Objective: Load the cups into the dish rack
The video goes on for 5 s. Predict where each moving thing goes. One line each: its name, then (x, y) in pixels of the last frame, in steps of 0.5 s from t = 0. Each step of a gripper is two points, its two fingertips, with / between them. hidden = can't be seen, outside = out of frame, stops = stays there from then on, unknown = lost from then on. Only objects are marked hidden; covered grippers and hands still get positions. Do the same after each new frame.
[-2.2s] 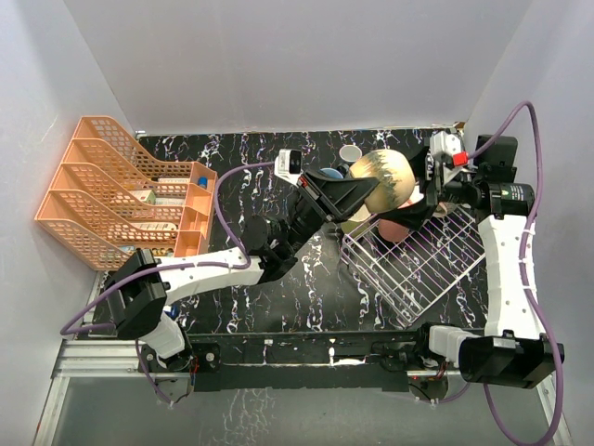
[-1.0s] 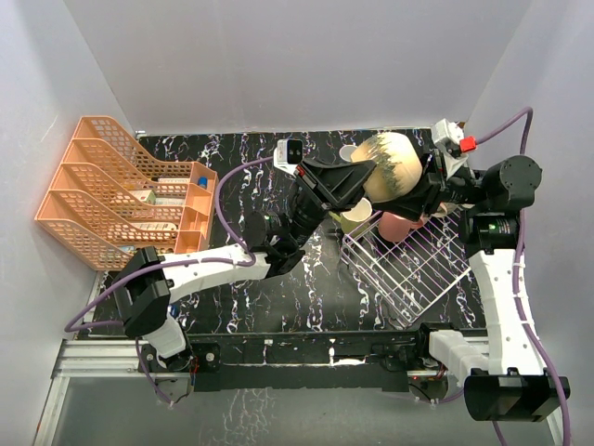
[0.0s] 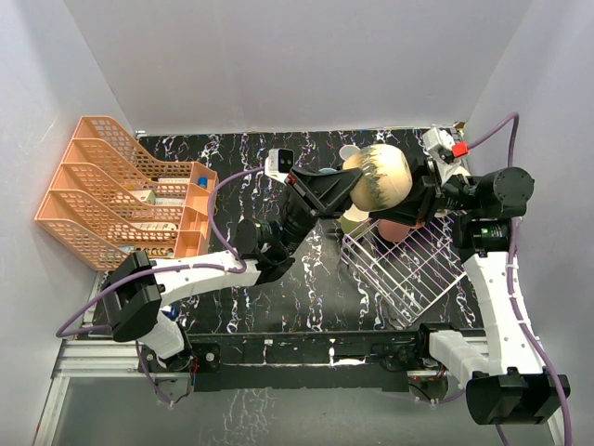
round beige mug: (379, 178) (380, 174) (382, 170) (376, 184) (378, 217) (378, 230) (375, 238) (379, 244) (380, 244) (377, 243) (373, 241)
robot's left gripper: (365, 167)/(361, 167) (347, 180)/(332, 177) (270, 177)/(271, 175) (237, 215)/(269, 228) (224, 226)/(255, 242) (224, 228)/(255, 245) stops
robot's right gripper: (368, 209)/(368, 202) (367, 208)/(367, 203) (372, 200)/(373, 195) (388, 210)/(392, 205) (396, 230)/(400, 227) (395, 245)/(399, 241) (390, 249)/(394, 245) (393, 257)/(398, 250) (394, 260)/(400, 252) (391, 257)/(395, 252) (390, 252)/(394, 246)

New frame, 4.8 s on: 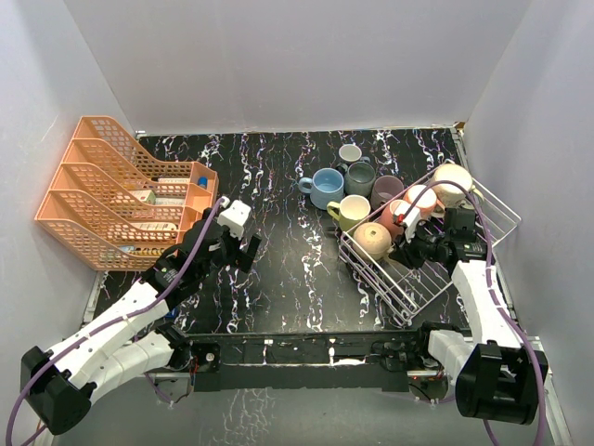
round beige mug: (373, 242) (374, 241) (374, 241) (374, 241) (374, 240) (374, 240) (374, 240) hidden hidden (357, 249) (357, 250)
white wire dish rack: (424, 242) (424, 242) (424, 242) (424, 242) (424, 242) (424, 242) (424, 242) (422, 243) (415, 249) (410, 252) (410, 252)
pink mug: (396, 219) (396, 219) (396, 219) (396, 219) (396, 219) (396, 219) (396, 219) (394, 220) (387, 225) (382, 228) (382, 228)
orange mug with pale base: (420, 204) (420, 204) (420, 204) (420, 204) (420, 204) (420, 204) (420, 204) (419, 206) (412, 212) (407, 216) (407, 216)
large cream mug: (450, 187) (450, 187) (450, 188) (450, 187) (450, 187) (450, 187) (450, 187) (450, 189) (446, 196) (443, 200) (443, 200)
robot's left gripper: (225, 230)/(255, 247) (225, 230)/(255, 247) (225, 230)/(255, 247) (225, 230)/(255, 247) (225, 229)/(255, 247) (224, 230)/(255, 247) (225, 230)/(255, 248) (226, 231)/(256, 249) (225, 232)/(255, 250) (230, 235)/(260, 249) (270, 243)/(279, 241)
robot's right gripper: (389, 254)/(393, 249) (390, 246)/(401, 233) (399, 245)/(401, 241) (398, 258)/(399, 255) (397, 241)/(399, 239) (395, 243)/(397, 240) (389, 263)/(390, 259) (374, 265)/(374, 261) (352, 269)/(352, 264) (345, 258)/(345, 252) (361, 227)/(362, 215)

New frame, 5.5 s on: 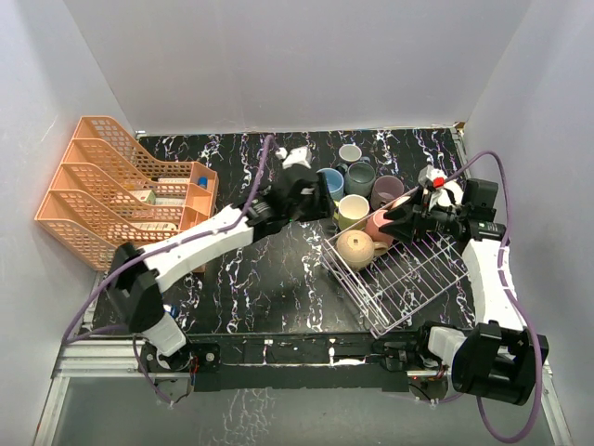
yellow faceted mug: (351, 213) (351, 213) (351, 213) (350, 212) (348, 212) (343, 212) (320, 192) (284, 189) (278, 194) (303, 192) (330, 192)
robot's left gripper: (315, 207)/(332, 204) (317, 192)/(339, 200) (335, 188)/(345, 193) (341, 198)/(348, 201) (342, 203)/(349, 207) (342, 206)/(344, 207) (313, 182)/(316, 183) (273, 191)/(275, 190) (271, 190)/(270, 189) (302, 191)/(301, 191) (333, 190)/(332, 189)
robot's right gripper: (378, 226)/(383, 214) (384, 218)/(390, 207) (386, 218)/(393, 208) (387, 218)/(394, 207) (387, 218)/(394, 208) (387, 218)/(393, 208) (384, 223)/(390, 212) (382, 229)/(387, 214) (371, 241)/(373, 209) (350, 226)/(347, 200) (348, 221)/(344, 197)

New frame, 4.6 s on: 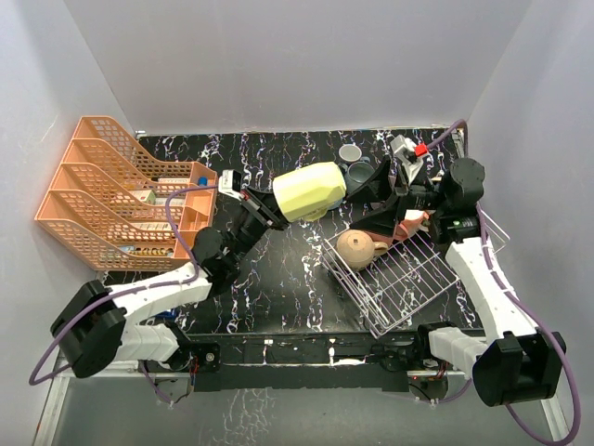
yellow faceted mug: (310, 192) (337, 191) (344, 191) (338, 201) (339, 202) (342, 200) (345, 198) (348, 196) (352, 195) (358, 195) (372, 192)
robot's left gripper: (310, 189)/(309, 189) (335, 191)/(335, 190) (342, 190)/(342, 189) (334, 198)/(331, 195) (326, 202)/(327, 202) (332, 200)/(333, 200) (339, 198)/(339, 198) (340, 199)/(340, 199) (335, 206)/(336, 207) (303, 221)/(307, 224) (272, 191)/(298, 197)
robot's right gripper: (349, 223)/(345, 198) (348, 220)/(344, 196) (342, 213)/(340, 204) (338, 221)/(337, 216) (338, 225)/(337, 220) (340, 227)/(338, 219) (341, 222)/(340, 216) (342, 222)/(341, 219) (346, 221)/(345, 218) (351, 219)/(350, 216) (363, 216)/(364, 213)

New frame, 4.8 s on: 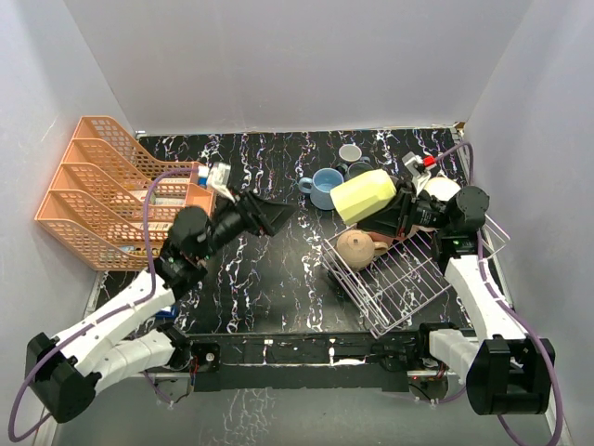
yellow faceted mug: (364, 197) (388, 181) (411, 174) (421, 184) (428, 198) (437, 214) (445, 226) (447, 231) (448, 234) stops
robot's left gripper: (281, 202)/(299, 206) (249, 224)/(277, 238) (234, 227)/(264, 243) (230, 227)/(260, 242) stops
robot's right gripper: (357, 221)/(357, 218) (379, 202)/(380, 199) (406, 189)/(411, 186) (423, 204)/(428, 201) (434, 220)/(438, 217) (450, 233)/(455, 230) (458, 240)/(462, 236) (460, 245)/(462, 241) (464, 245)/(467, 240) (468, 245)/(476, 234) (473, 239)/(489, 222)

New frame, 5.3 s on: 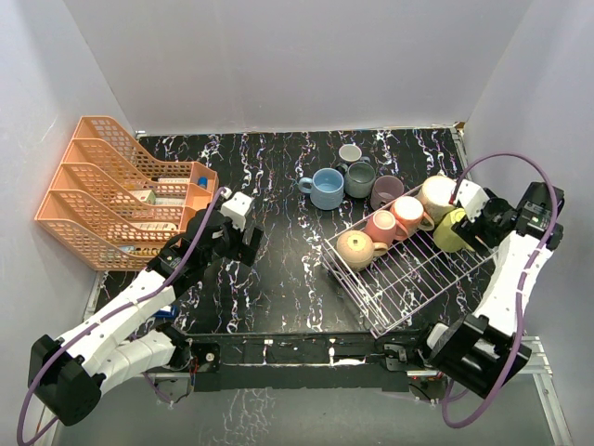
robot's left gripper: (229, 227)/(259, 243) (229, 228)/(259, 244) (228, 228)/(259, 244) (228, 228)/(258, 244) (228, 228)/(258, 244) (229, 229)/(260, 243) (271, 220)/(293, 218) (300, 171)/(318, 181) (314, 168)/(325, 177) (318, 178)/(324, 183) (321, 179)/(323, 181)
robot's right gripper: (466, 237)/(484, 217) (433, 245)/(444, 229) (431, 242)/(436, 238) (442, 233)/(447, 230) (432, 234)/(437, 230) (395, 221)/(399, 215) (385, 231)/(388, 223) stops

